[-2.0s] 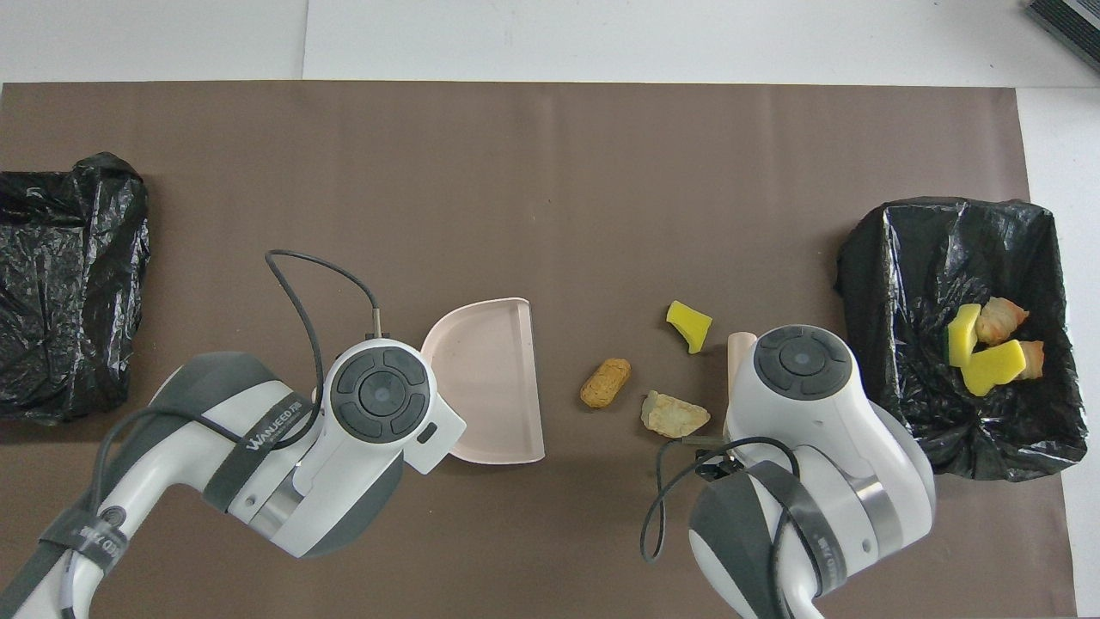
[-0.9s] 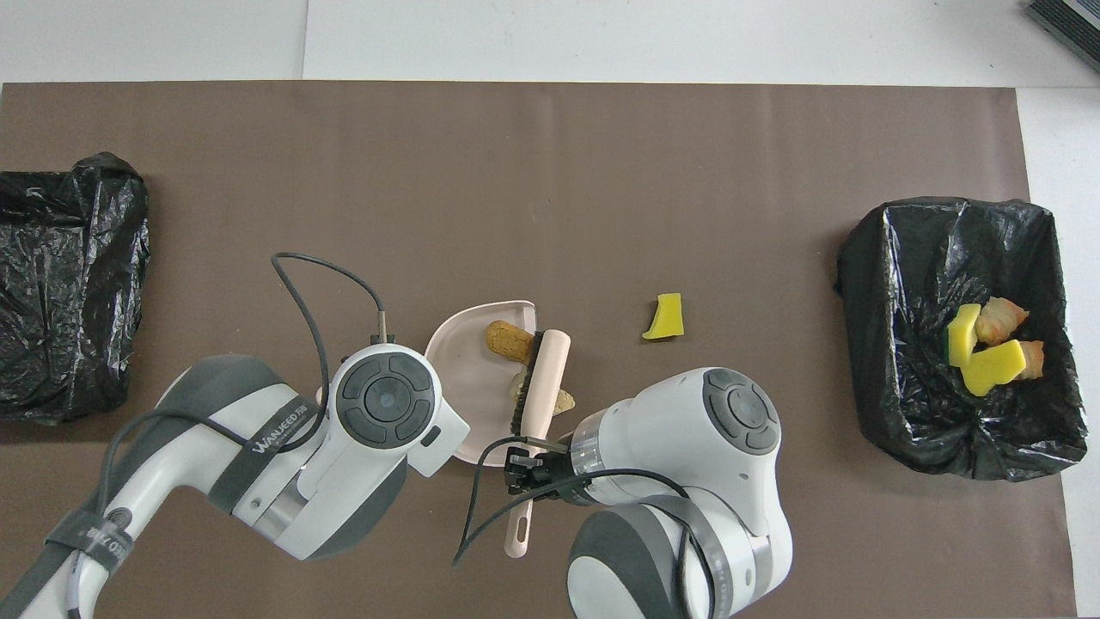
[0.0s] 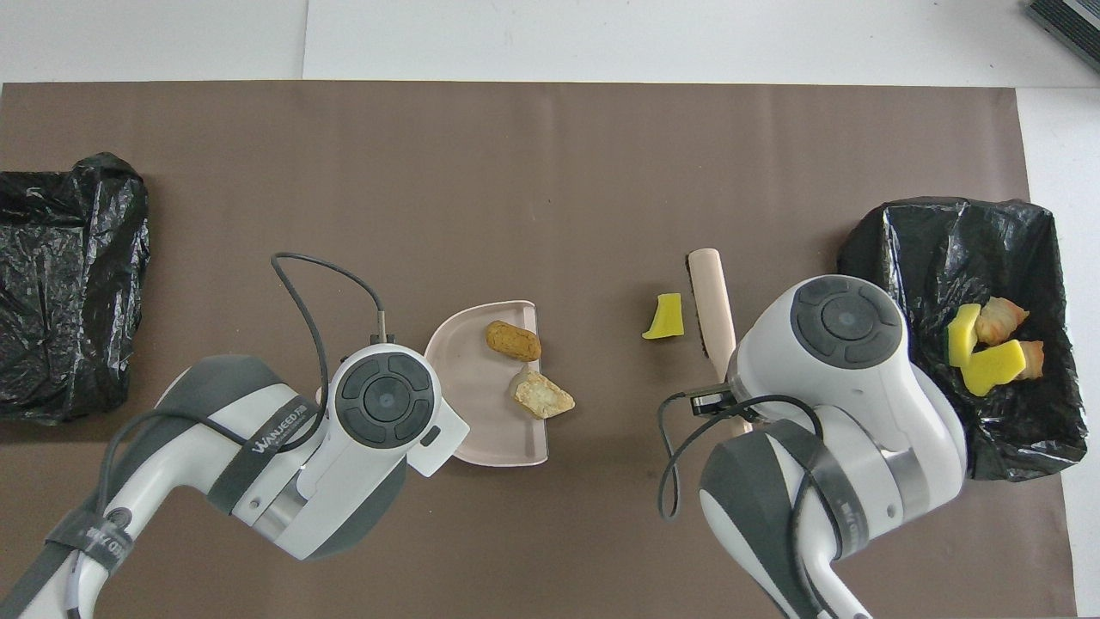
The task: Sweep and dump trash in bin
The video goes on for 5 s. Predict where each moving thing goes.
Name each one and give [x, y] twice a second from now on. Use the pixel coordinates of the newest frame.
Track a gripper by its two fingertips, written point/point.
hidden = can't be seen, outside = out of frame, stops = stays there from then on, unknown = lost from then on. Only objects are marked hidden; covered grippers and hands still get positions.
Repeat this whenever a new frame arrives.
pale pink dustpan: [473, 387] [473, 387] [473, 387] [473, 387] [471, 386] [469, 385] [464, 385] [461, 384] [461, 376] [444, 350] [394, 297]
beige hand brush: [724, 356] [719, 377] [603, 434] [558, 443] [582, 440] [624, 439] [561, 463] [536, 467] [566, 474] [602, 486] [574, 492]
golden brown nugget: [512, 340] [512, 340] [512, 340] [501, 337] [497, 335] [497, 335] [491, 335] [488, 334] [488, 326] [482, 300] [430, 248]
pale bread chunk: [541, 395] [541, 395] [508, 404] [487, 397] [484, 392] [485, 392] [470, 395] [466, 395] [469, 389] [458, 364] [404, 315]
yellow sponge piece: [665, 316] [663, 318] [560, 389] [518, 394] [532, 389] [557, 390] [518, 398] [500, 402] [503, 396] [490, 372] [439, 325]
robot's left gripper: [384, 402]/[383, 379] [384, 402]/[383, 379] [384, 402]/[383, 379] [384, 402]/[383, 379] [384, 402]/[383, 379] [383, 402]/[382, 379] [375, 402]/[374, 380] [373, 401]/[371, 378] [371, 389]/[370, 367] [358, 362]/[358, 339] [293, 306]/[292, 282]
robot's right gripper: [796, 373]/[777, 379] [685, 450]/[667, 455] [588, 500]/[570, 502] [543, 499]/[525, 499] [614, 493]/[595, 497] [658, 481]/[639, 485] [569, 515]/[551, 515] [549, 522]/[531, 521] [602, 539]/[583, 540] [621, 546]/[601, 548] [587, 547]/[567, 547]

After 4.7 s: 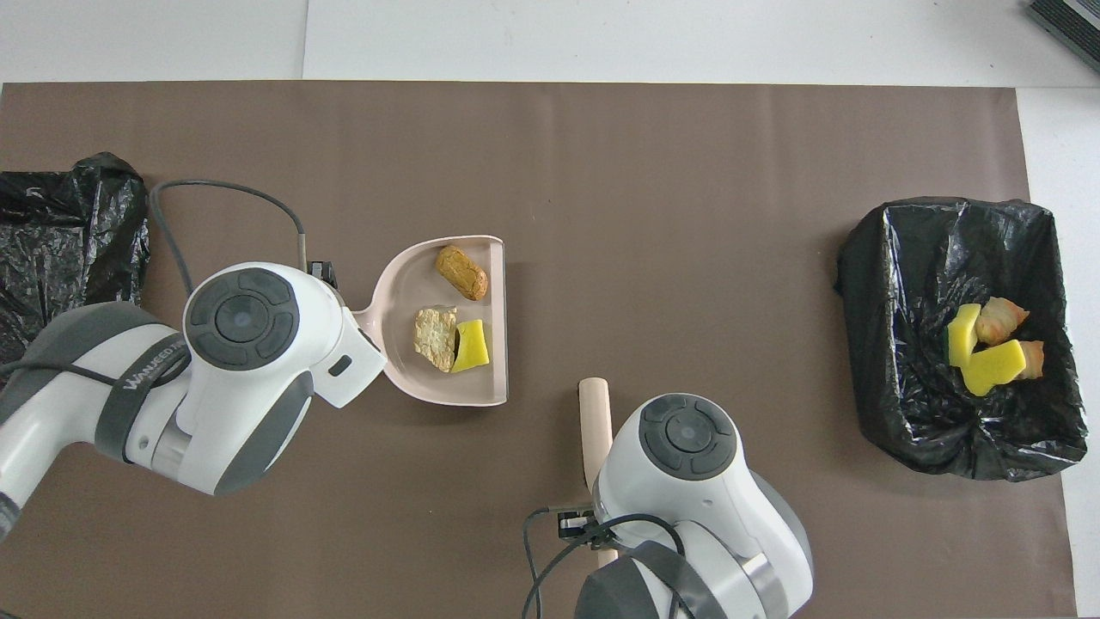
pale pink dustpan: [424, 320] [365, 276] [269, 250] [95, 230] [14, 238] hidden hidden hidden [30, 252] [203, 217] [377, 201]
beige hand brush: [603, 481] [546, 503] [527, 521] [543, 524] [552, 524] stops
golden brown nugget: [461, 272] [401, 225] [311, 200] [134, 177] [36, 185] hidden [50, 273] [60, 282] [65, 287] hidden hidden
pale bread chunk: [437, 337] [372, 294] [276, 272] [101, 255] [16, 265] hidden [10, 347] [13, 351] [14, 352] [14, 352] hidden
yellow sponge piece: [469, 346] [411, 304] [317, 285] [149, 266] [56, 274] hidden [2, 390] [2, 393] [2, 394] [2, 394] hidden
robot's left gripper: [333, 335]/[333, 312] [255, 289]/[254, 264] [152, 270]/[151, 244] outside outside outside outside outside outside [65, 228]/[55, 201] [325, 273]/[308, 256]
robot's right gripper: [617, 540]/[598, 541] [556, 558]/[536, 558] [535, 579]/[516, 579] [552, 582]/[533, 581] [563, 584]/[544, 583] [575, 584]/[533, 582] [584, 570]/[515, 565] [662, 483]/[584, 473] [860, 378]/[774, 375] [980, 326]/[884, 315] [1022, 318]/[927, 299]

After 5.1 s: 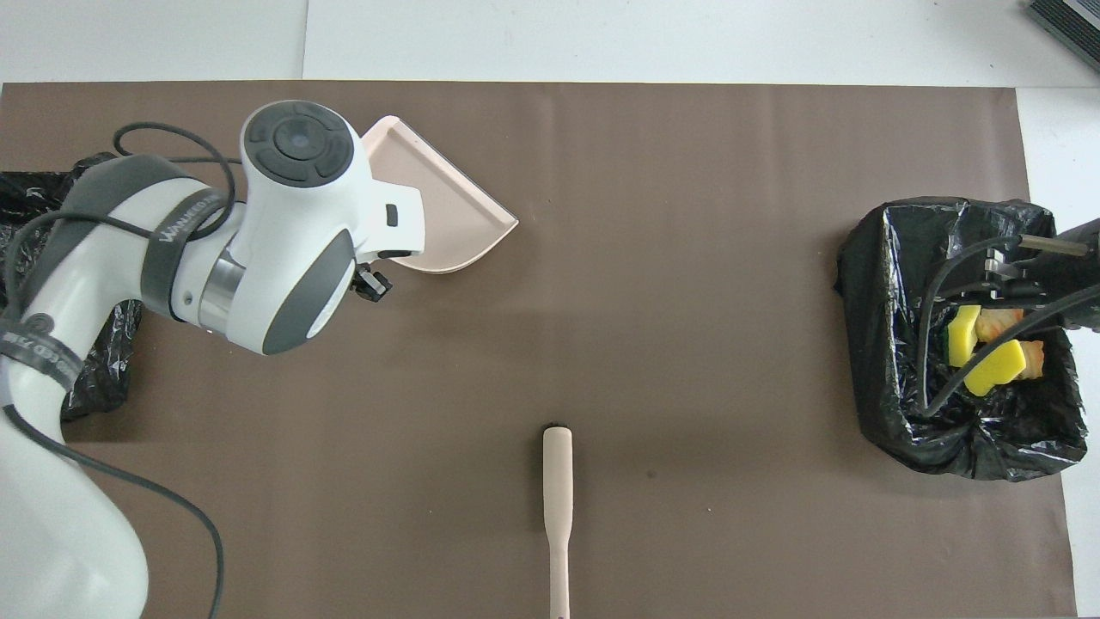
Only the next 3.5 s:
pale pink dustpan: [419, 206] [516, 256] [558, 268] stops
robot's left gripper: [368, 285]/[350, 270] [505, 340]/[484, 333] [572, 339]/[550, 339] [564, 315]/[525, 317] [422, 289]/[348, 292] [260, 340]/[171, 330] [102, 329]/outside [83, 314]/outside
robot's right gripper: [1025, 319]/[930, 300] [1021, 320]/[927, 300] [1038, 320]/[945, 298] [1043, 317]/[950, 294] [1077, 320]/[982, 304] [1072, 309]/[976, 297] stops

